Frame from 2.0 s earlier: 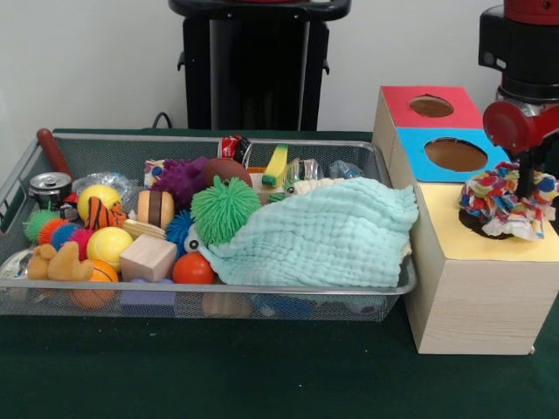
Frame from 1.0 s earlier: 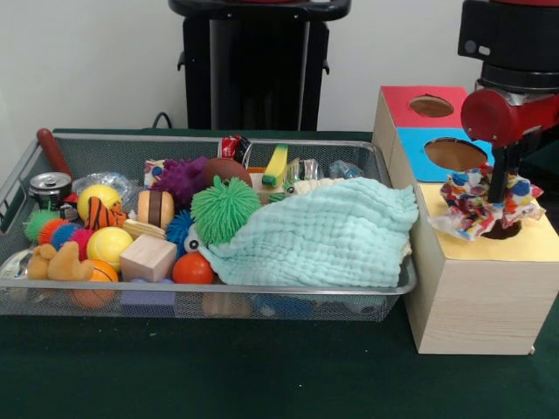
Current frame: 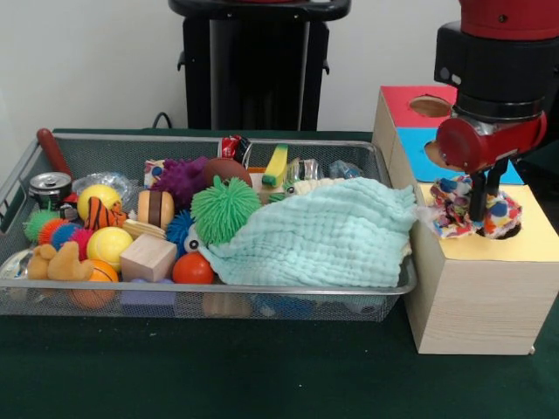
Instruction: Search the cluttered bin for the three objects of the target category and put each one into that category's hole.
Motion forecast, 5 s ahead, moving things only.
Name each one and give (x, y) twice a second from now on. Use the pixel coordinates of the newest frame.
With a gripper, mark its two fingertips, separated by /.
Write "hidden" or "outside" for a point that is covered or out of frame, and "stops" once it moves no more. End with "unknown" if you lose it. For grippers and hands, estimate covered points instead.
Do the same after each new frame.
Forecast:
crumpled polka-dot paper: (472, 209) (483, 215) (484, 219) (488, 228) (493, 237) (493, 237) (491, 237) (489, 237) (483, 232) (481, 224) (482, 225)
gripper: (480, 217)/(480, 217) (488, 232)/(488, 232) (490, 237)/(490, 237) (491, 249)/(491, 249) (494, 260)/(494, 260) (494, 260)/(494, 260) (493, 259)/(477, 270) (493, 258)/(476, 269) (489, 249)/(473, 260) (489, 238)/(472, 249) (489, 240)/(473, 252)

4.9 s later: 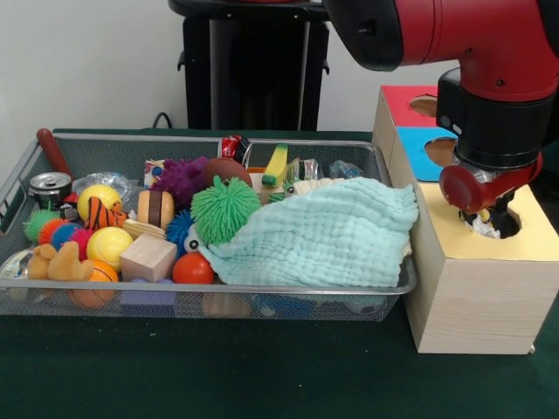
crumpled polka-dot paper: (482, 225) (483, 223) (486, 208) (482, 208) (480, 211) (478, 216) (477, 217) (477, 217) (477, 212) (478, 202) (481, 204)
gripper: (490, 239)/(473, 251) (486, 240)/(472, 250) (490, 228)/(477, 237) (484, 227)/(471, 236) (479, 230)/(478, 231) (479, 229)/(479, 229) (482, 228)/(475, 233) (489, 226)/(474, 236) (489, 223)/(474, 233) (490, 210)/(475, 220) (487, 207)/(487, 207)

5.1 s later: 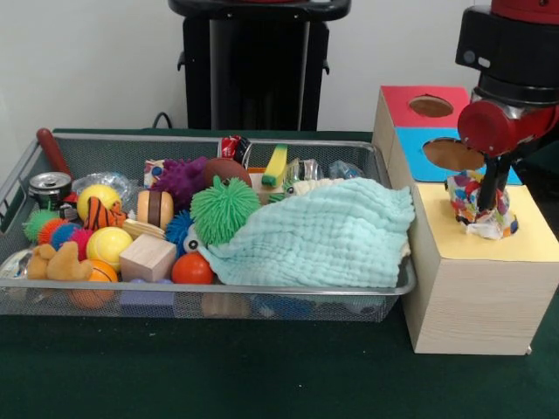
crumpled polka-dot paper: (481, 204) (491, 202) (492, 201) (483, 214) (477, 216) (481, 222) (481, 220) (482, 219) (483, 205) (483, 194) (483, 189)
wooden sorting box with three holes: (467, 220) (467, 220) (467, 220) (467, 220) (467, 220) (467, 220) (467, 220) (468, 219) (470, 213) (470, 206) (470, 204)
gripper: (489, 204)/(489, 204) (499, 190)/(499, 190) (499, 190)/(499, 190) (480, 212)/(480, 212) (473, 226)/(473, 226) (474, 234)/(474, 234) (490, 228)/(472, 241) (490, 228)/(473, 241) (491, 216)/(475, 227) (491, 205)/(476, 216) (491, 204)/(476, 214)

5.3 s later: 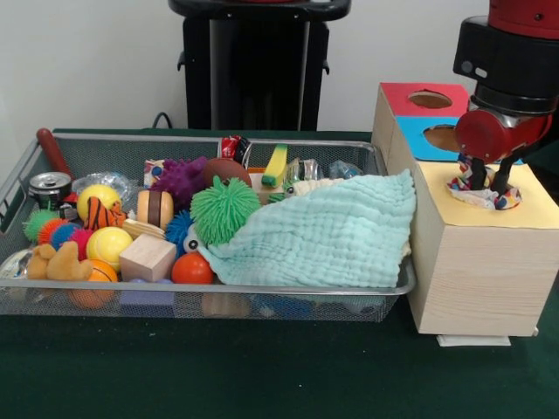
crumpled polka-dot paper: (483, 187) (483, 186) (483, 188) (482, 181) (481, 172) (475, 158) (475, 152) (482, 155) (480, 165) (464, 174) (473, 168)
wooden sorting box with three holes: (470, 203) (470, 203) (470, 204) (470, 201) (470, 197) (467, 189) (467, 186) (470, 189) (470, 198) (468, 221) (468, 221)
gripper: (491, 203)/(476, 213) (491, 202)/(477, 211) (492, 201)/(478, 210) (493, 194)/(478, 203) (493, 190)/(478, 199) (487, 170)/(470, 180) (486, 163)/(469, 173) (494, 167)/(479, 177) (492, 175)/(482, 181) (488, 163)/(488, 163) (502, 153)/(502, 153)

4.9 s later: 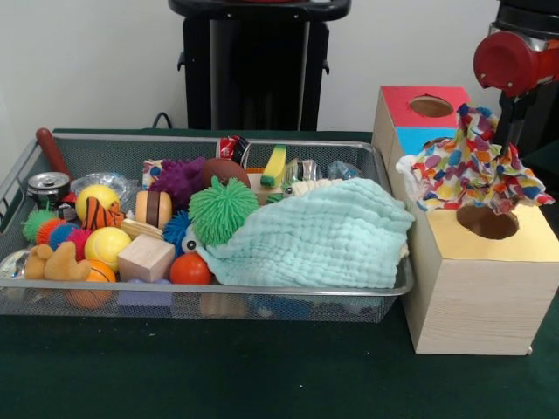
crumpled polka-dot paper: (473, 167) (474, 172) (466, 188) (467, 197) (468, 200) (470, 201) (473, 201) stops
gripper: (502, 154)/(502, 154) (504, 159)/(504, 159) (494, 177)/(494, 177) (491, 190)/(491, 190) (489, 195)/(489, 195) (490, 198)/(490, 198) (496, 201)/(496, 201) (502, 210)/(502, 210) (511, 218)/(511, 218) (510, 218)/(510, 218) (512, 215)/(492, 228)

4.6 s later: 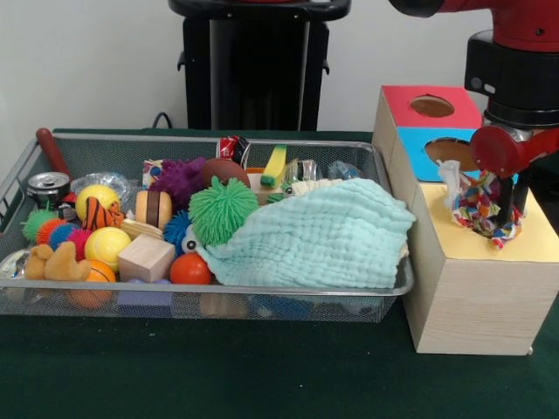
gripper: (511, 217)/(507, 220) (512, 215)/(492, 228) (513, 208)/(493, 221) (534, 165)/(517, 175) (551, 140)/(536, 147) (515, 151)/(497, 158) (486, 154)/(486, 154) (487, 152)/(487, 152) (484, 152)/(484, 152) (477, 167)/(477, 167) (467, 188)/(467, 188)

